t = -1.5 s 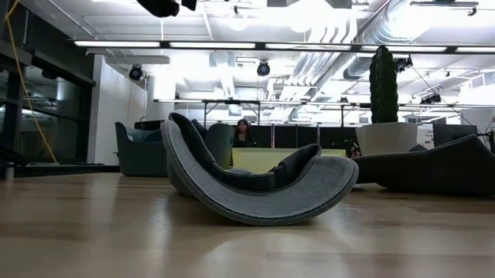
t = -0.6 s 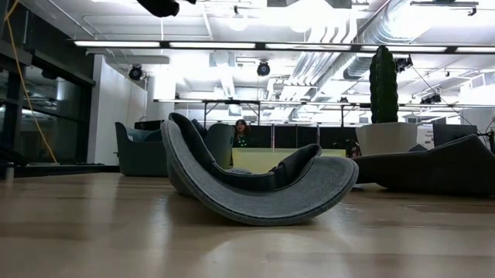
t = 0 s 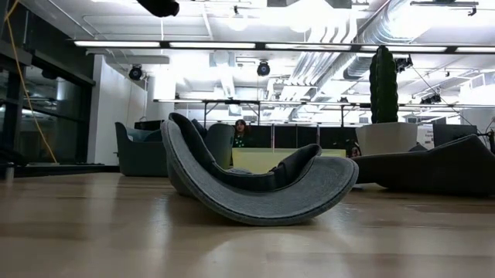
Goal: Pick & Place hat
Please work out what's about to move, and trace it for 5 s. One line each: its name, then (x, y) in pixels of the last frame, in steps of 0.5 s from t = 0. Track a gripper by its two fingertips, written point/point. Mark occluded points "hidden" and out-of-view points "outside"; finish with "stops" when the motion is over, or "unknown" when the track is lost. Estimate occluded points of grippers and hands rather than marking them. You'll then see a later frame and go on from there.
dark blue visor hat: hidden hidden hidden hidden hidden hidden hidden hidden (261, 0) (247, 9) (222, 24)
robot's left gripper: outside outside outside outside outside outside outside outside outside outside (204, 18)/(204, 18)

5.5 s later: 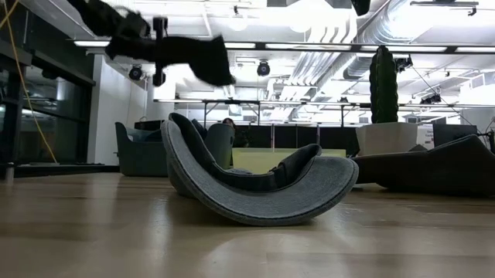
dark blue visor hat: (203, 59) (194, 107) (189, 126) (180, 136) (175, 139) (174, 137) (172, 134) (172, 134) (172, 134) (172, 136) (172, 142)
robot's left gripper: (191, 59)/(191, 59) (183, 97)/(183, 97) (178, 116)/(178, 116) (178, 129)/(178, 129) (174, 131)/(175, 131) (169, 132)/(179, 127) (174, 107)/(183, 104) (191, 102)/(191, 102) (190, 121)/(190, 121) (179, 139)/(179, 139) (182, 151)/(182, 151)

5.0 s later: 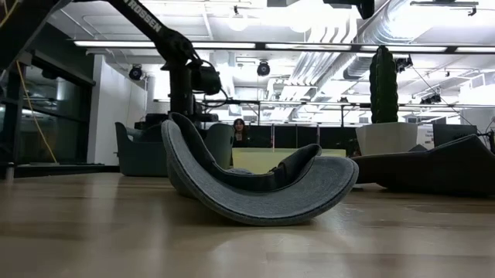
robot's left gripper: (182, 151)/(182, 151) (185, 139)/(185, 139) (189, 114)/(189, 114) (201, 72)/(201, 72) (198, 41)/(198, 41) (167, 36)/(182, 27) (157, 91)/(197, 82) (165, 125)/(201, 118) (155, 133)/(198, 116) (178, 145)/(223, 127) (171, 153)/(218, 136)
robot's right gripper: outside/(321, 1) outside/(321, 1) outside/(321, 0) outside outside outside outside stops

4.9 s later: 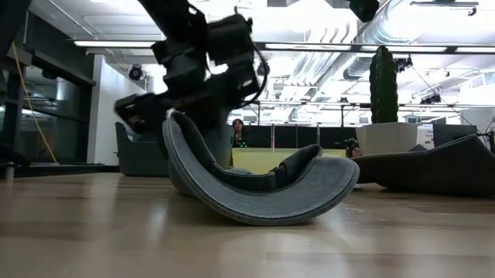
gray visor hat: (257, 176) (258, 176) (262, 175) (251, 169) (227, 147) (248, 104) (259, 83) (263, 80) stops
robot's left gripper: (170, 156)/(217, 140) (185, 155)/(216, 144) (200, 151)/(201, 150) (208, 144)/(208, 144) (222, 95)/(222, 95) (242, 51)/(242, 51) (254, 40)/(254, 40) (254, 43)/(254, 43) (259, 41)/(259, 41) (263, 38)/(263, 38) (263, 37)/(263, 37)
robot's right gripper: outside outside outside outside outside outside outside/(312, 13) (300, 27)/(293, 50) (286, 60)/(280, 82) (275, 72)/(275, 86) (278, 82)/(278, 83)

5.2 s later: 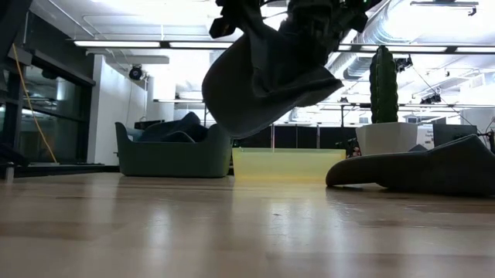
gray visor hat: (267, 83) (286, 107) (280, 58) (282, 40) (287, 32) (287, 27) (286, 21) (286, 22) stops
robot's left gripper: (262, 39)/(262, 39) (246, 47)/(255, 39) (211, 26)/(219, 24) (213, 57)/(221, 57) (228, 80)/(235, 71) (253, 66)/(253, 52) (256, 65)/(256, 50) (263, 54)/(262, 38) (270, 45)/(268, 29) (272, 43)/(271, 32) (271, 40)/(271, 40)
robot's right gripper: (281, 84)/(281, 84) (286, 89)/(286, 90) (287, 50)/(287, 50) (291, 32)/(291, 32) (297, 26)/(297, 26) (296, 20)/(296, 20) (294, 13)/(294, 13) (292, 14)/(292, 14) (292, 22)/(292, 22) stops

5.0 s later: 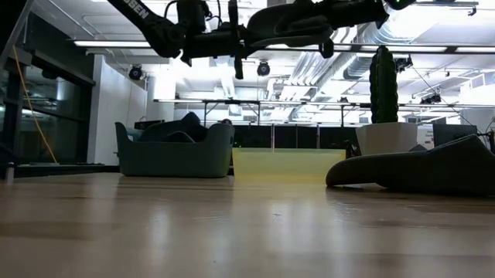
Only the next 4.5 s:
gray visor hat: (288, 25) (289, 28) (285, 41) (281, 65) (284, 90) (290, 111) (298, 128) (295, 136) (292, 144) (290, 155)
robot's left gripper: (271, 40)/(271, 40) (271, 41)/(271, 41) (269, 46)/(269, 46) (261, 70)/(261, 70) (257, 86)/(257, 86) (269, 104)/(269, 104) (278, 115)/(278, 115) (275, 128)/(276, 127) (274, 122)/(282, 108) (258, 113)/(269, 103)
robot's right gripper: (291, 23)/(291, 24) (293, 18)/(293, 27) (307, 11)/(306, 25) outside/(323, 2) outside outside outside outside outside outside

